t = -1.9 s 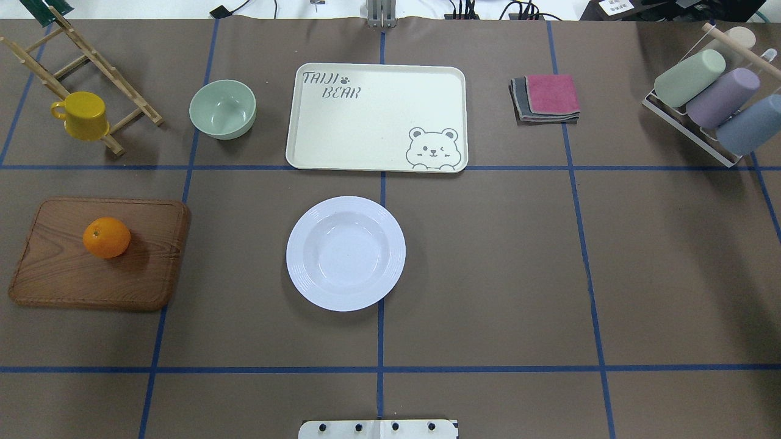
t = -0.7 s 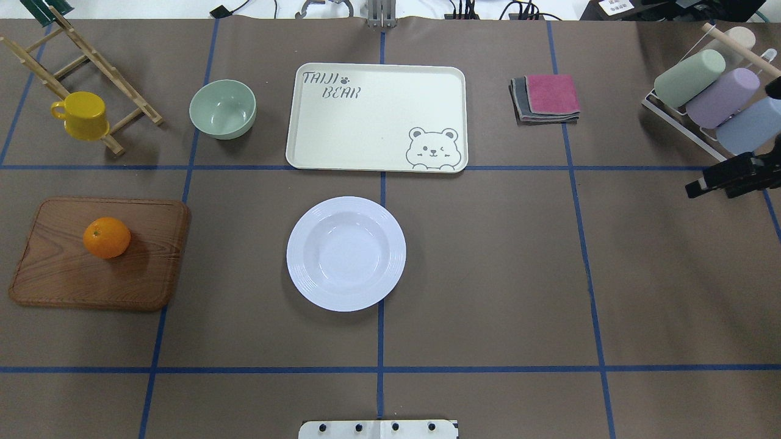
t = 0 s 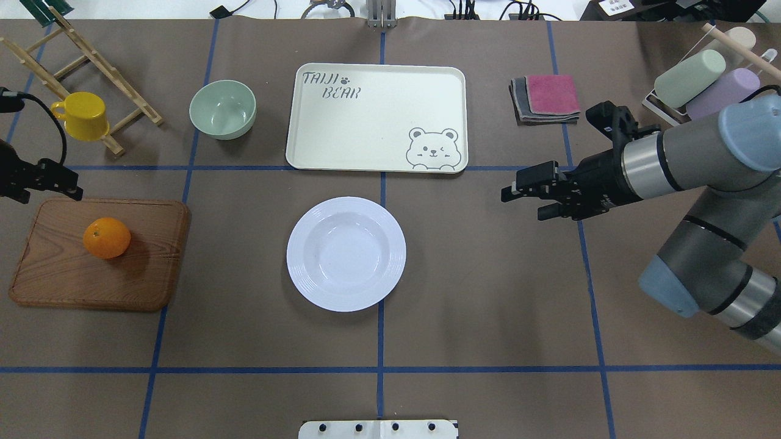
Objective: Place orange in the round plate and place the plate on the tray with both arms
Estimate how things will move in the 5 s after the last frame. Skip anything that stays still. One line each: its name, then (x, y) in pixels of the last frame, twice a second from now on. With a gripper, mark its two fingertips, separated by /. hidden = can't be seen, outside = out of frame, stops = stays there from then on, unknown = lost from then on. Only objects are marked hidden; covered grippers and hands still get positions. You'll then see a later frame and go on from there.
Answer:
orange: (106, 238) (106, 238) (106, 238) (107, 238) (107, 238) (133, 226) (174, 210) (254, 218) (301, 233) (318, 237) (333, 240)
robot's left gripper: (36, 198)/(84, 195) (83, 218)/(130, 215) (82, 223)/(128, 220) (87, 226)/(131, 223) (96, 234)/(138, 231) (104, 235)/(140, 232) (161, 211)/(197, 205) (240, 218)/(278, 209) (290, 234)/(328, 226) (303, 235)/(339, 227) (298, 229)/(343, 220)
robot's right gripper: (503, 197)/(537, 214) (471, 195)/(505, 215) (469, 196)/(503, 216) (467, 197)/(501, 217) (467, 198)/(501, 217) (462, 198)/(496, 217) (434, 202)/(469, 219) (420, 214)/(453, 230) (419, 221)/(448, 239) (410, 226)/(438, 245) (404, 232)/(431, 251)

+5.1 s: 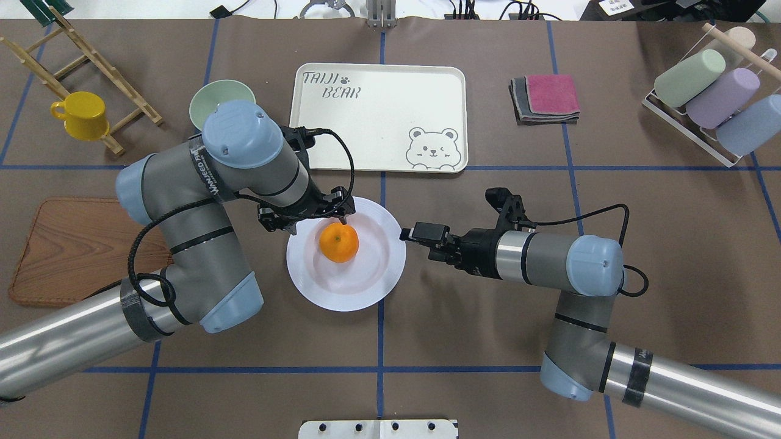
orange: (338, 241) (338, 241) (336, 241) (330, 232) (321, 212) (320, 185) (355, 125) (367, 107) (375, 105) stops
white round plate: (345, 252) (345, 252) (343, 252) (340, 244) (336, 228) (338, 203) (365, 145) (374, 126) (381, 124) stops
robot's left gripper: (297, 227)/(342, 217) (283, 217)/(329, 207) (277, 213)/(323, 203) (258, 198)/(304, 189) (217, 180)/(263, 173) (191, 170)/(238, 166) (146, 152)/(192, 154) (141, 150)/(187, 152) (140, 150)/(186, 152) (134, 151)/(180, 154) (26, 142)/(72, 156)
robot's right gripper: (401, 234)/(428, 253) (386, 240)/(413, 257) (375, 245)/(401, 262) (366, 243)/(378, 252) (368, 239)/(370, 240) (375, 213)/(376, 215) (397, 159)/(398, 161) (401, 142)/(402, 144) (398, 138)/(407, 154) (419, 154)/(454, 178) (486, 138)/(534, 137)

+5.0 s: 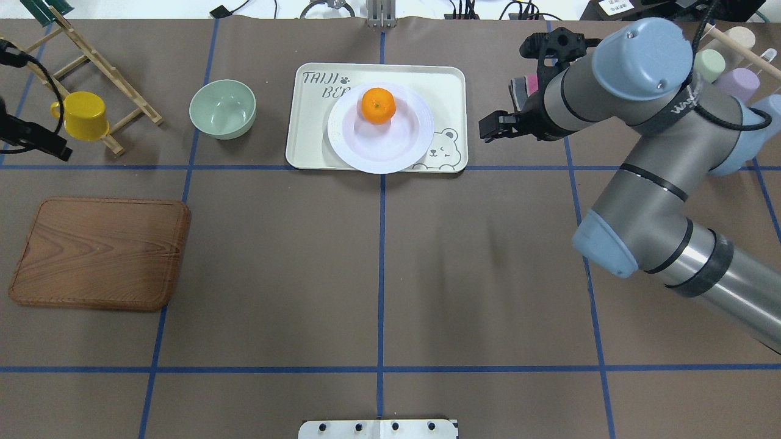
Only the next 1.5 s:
robot's left gripper: (26, 142)/(72, 156) outside outside outside
robot's right gripper: (486, 138)/(534, 137) (595, 133)/(645, 127) (747, 170)/outside outside

